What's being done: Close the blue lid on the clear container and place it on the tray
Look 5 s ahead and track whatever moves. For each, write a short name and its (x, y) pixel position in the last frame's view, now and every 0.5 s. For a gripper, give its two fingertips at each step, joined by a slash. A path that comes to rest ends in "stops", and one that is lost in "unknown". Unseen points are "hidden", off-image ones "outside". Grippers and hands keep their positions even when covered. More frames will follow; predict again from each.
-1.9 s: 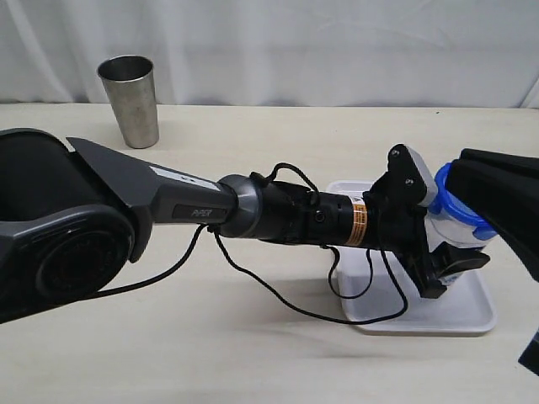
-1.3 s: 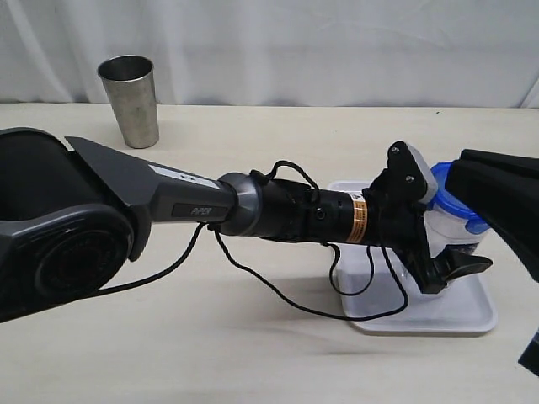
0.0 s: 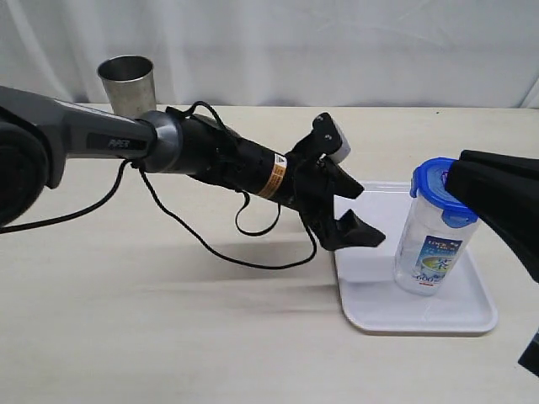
robot's left gripper: (357, 194)/(376, 238) (336, 168)/(336, 168) (292, 109)/(292, 109) (214, 93)/(214, 93) (93, 67)/(93, 67) outside outside outside outside outside outside

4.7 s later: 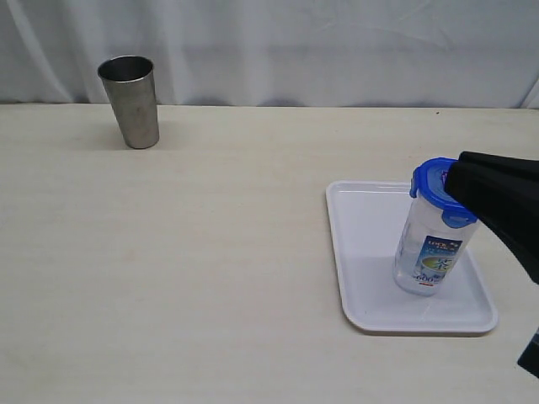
robot's right gripper: (453, 174)/(457, 170) (453, 174)/(457, 170) (453, 174)/(457, 170) (453, 174)/(457, 170) (450, 182)/(454, 177) outside outside outside outside outside outside

